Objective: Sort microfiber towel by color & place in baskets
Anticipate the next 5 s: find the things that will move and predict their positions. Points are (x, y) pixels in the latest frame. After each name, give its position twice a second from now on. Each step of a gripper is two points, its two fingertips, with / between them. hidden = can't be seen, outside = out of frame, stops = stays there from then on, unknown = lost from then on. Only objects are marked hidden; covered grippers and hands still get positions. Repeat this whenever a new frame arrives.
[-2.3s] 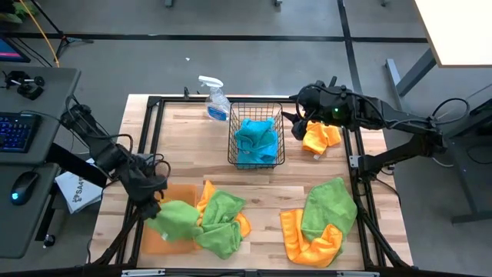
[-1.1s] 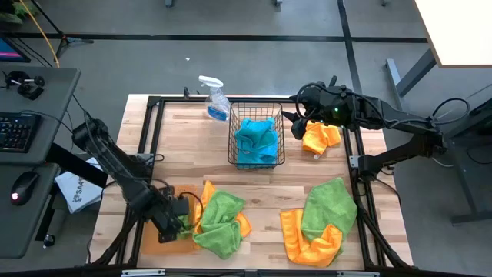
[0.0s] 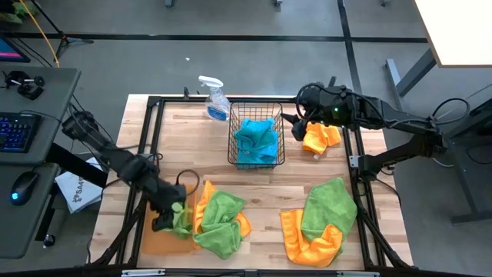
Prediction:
green microfiber towel: (329, 212) (329, 212) (329, 212) (328, 214) (319, 201) (299, 189) (274, 173) (268, 166) (266, 161) (261, 156) (229, 155)
orange microfiber towel: (311, 238) (311, 238) (311, 238) (311, 238) (308, 223) (305, 218) stops
robot's left gripper: (173, 215)/(173, 227) (216, 151)/(218, 162) (226, 135)/(227, 145) (233, 141)/(232, 148) (233, 137)/(231, 144) (235, 139)/(233, 145) (260, 142)/(253, 150) (279, 142)/(274, 151) (278, 148)/(271, 158) (274, 154)/(273, 155) (223, 160)/(223, 160)
robot's right gripper: (281, 115)/(288, 102) (304, 176)/(311, 166) (313, 207)/(325, 202) (316, 205)/(322, 201) (319, 188)/(319, 188) (307, 186)/(307, 186) (286, 161)/(286, 161) (280, 153)/(280, 153) (276, 145)/(276, 145) (275, 142)/(275, 139) (279, 138)/(279, 125)

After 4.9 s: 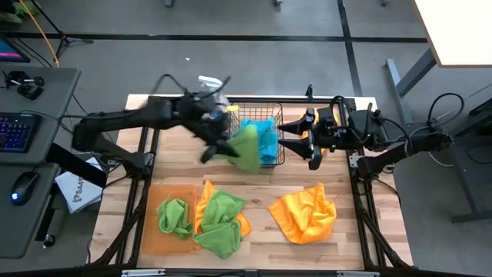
green microfiber towel: (244, 149) (169, 180) (166, 200) (175, 210) (184, 209) (171, 215) (174, 217) stops
robot's left gripper: (239, 156)/(239, 156) (177, 181)/(177, 181) (160, 210)/(160, 210) (184, 208)/(184, 208) (201, 201)/(201, 201) (162, 218)/(162, 218) (170, 222)/(171, 222) (172, 220)/(172, 230) (166, 205)/(164, 220) (214, 186)/(213, 200) (229, 183)/(229, 196)
robot's right gripper: (279, 140)/(279, 128) (277, 131)/(279, 119) (277, 124)/(281, 113) (278, 124)/(283, 112) (279, 125)/(283, 114) (279, 119)/(285, 111) (279, 118)/(285, 109) (279, 119)/(285, 109) (279, 120)/(285, 110) (283, 153)/(287, 144) (272, 190)/(276, 187)

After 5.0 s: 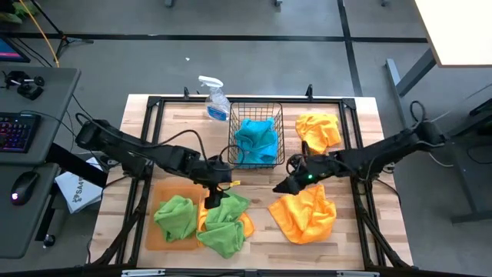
orange microfiber towel: (304, 215) (304, 215) (304, 215) (304, 215) (304, 216) (321, 218) (327, 230) (330, 237) stops
robot's left gripper: (229, 183)/(229, 196) (227, 187)/(225, 201) (226, 188)/(225, 202) (221, 183)/(219, 197) (210, 148)/(213, 162) (208, 143)/(211, 156) stops
robot's right gripper: (272, 190)/(276, 187) (259, 208)/(264, 204) (284, 207)/(289, 196) (290, 213)/(298, 205) (293, 210)/(300, 203) (323, 214)/(323, 214) (337, 235)/(338, 234) (330, 224)/(337, 215) (315, 136)/(329, 135) (316, 116)/(329, 117) (310, 131)/(322, 128)

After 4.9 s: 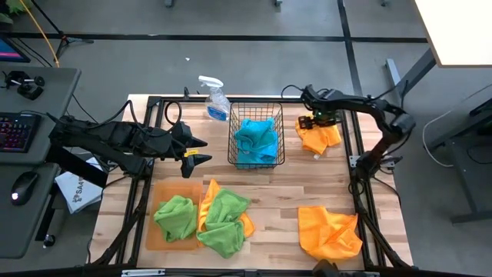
orange towel with tag: (318, 132) (316, 138) (316, 139) (319, 165) (328, 218) (362, 254) (343, 243) (342, 241) stops
black wire basket: (256, 135) (254, 137) (248, 145) stops
blue microfiber towel: (256, 142) (254, 145) (248, 153) stops
robot's left gripper: (208, 145)/(212, 157) (208, 145)/(212, 157) (208, 146)/(211, 158) (208, 144)/(212, 156) (210, 141)/(214, 153) (210, 140)/(214, 153) (212, 140)/(215, 153) (212, 146)/(214, 159) (222, 199)/(219, 213) (224, 219)/(218, 232) (220, 224)/(217, 234)
robot's right gripper: (311, 128)/(323, 127) (311, 138)/(312, 138) (319, 132)/(319, 132) (326, 158)/(326, 158) (331, 208)/(331, 208) (353, 238)/(353, 238) (337, 231)/(338, 230) (347, 243)/(353, 229) (320, 221)/(328, 208) (315, 214)/(321, 200) (312, 210)/(319, 196)

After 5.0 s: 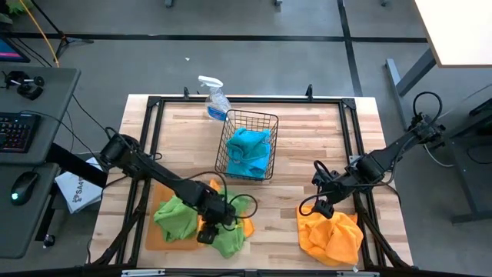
green microfiber towel: (224, 223) (225, 223) (225, 224) (226, 224) (232, 216) (213, 190) (186, 192) (182, 204) (175, 204) (174, 203) (183, 207)
orange plastic basket: (175, 215) (175, 215) (175, 215) (175, 215) (175, 215) (175, 215) (175, 215) (175, 215) (170, 210) (169, 207) (175, 207)
robot's left gripper: (220, 224)/(217, 234) (209, 213)/(209, 213) (212, 216)/(210, 219) (222, 231)/(213, 243) (225, 219)/(225, 220) (198, 177)/(198, 177) (170, 192)/(170, 192) (159, 217)/(159, 217) (167, 222)/(167, 222) (159, 220)/(159, 220) (175, 231)/(175, 231)
robot's right gripper: (312, 210)/(319, 196) (309, 205)/(317, 192) (305, 200)/(315, 188) (307, 197)/(318, 186) (307, 197)/(316, 183) (306, 194)/(314, 179) (305, 190)/(313, 175) (303, 187)/(313, 173) (302, 185)/(312, 171) stops

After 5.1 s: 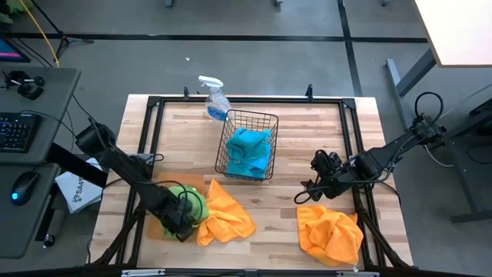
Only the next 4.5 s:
green microfiber towel: (178, 219) (176, 219) (176, 219) (176, 219) (176, 219) (170, 220) (164, 220) stops
green microfiber towel: (185, 208) (185, 209) (183, 209) (182, 209) (181, 209) (176, 211) (170, 212) stops
robot's left gripper: (176, 230)/(176, 230) (163, 218)/(165, 222) (197, 205)/(199, 214) (223, 196)/(224, 205) (209, 193)/(209, 202) (187, 193)/(187, 202) (184, 201)/(185, 209) (192, 191)/(193, 200) (215, 216)/(213, 225) (217, 211)/(215, 223)

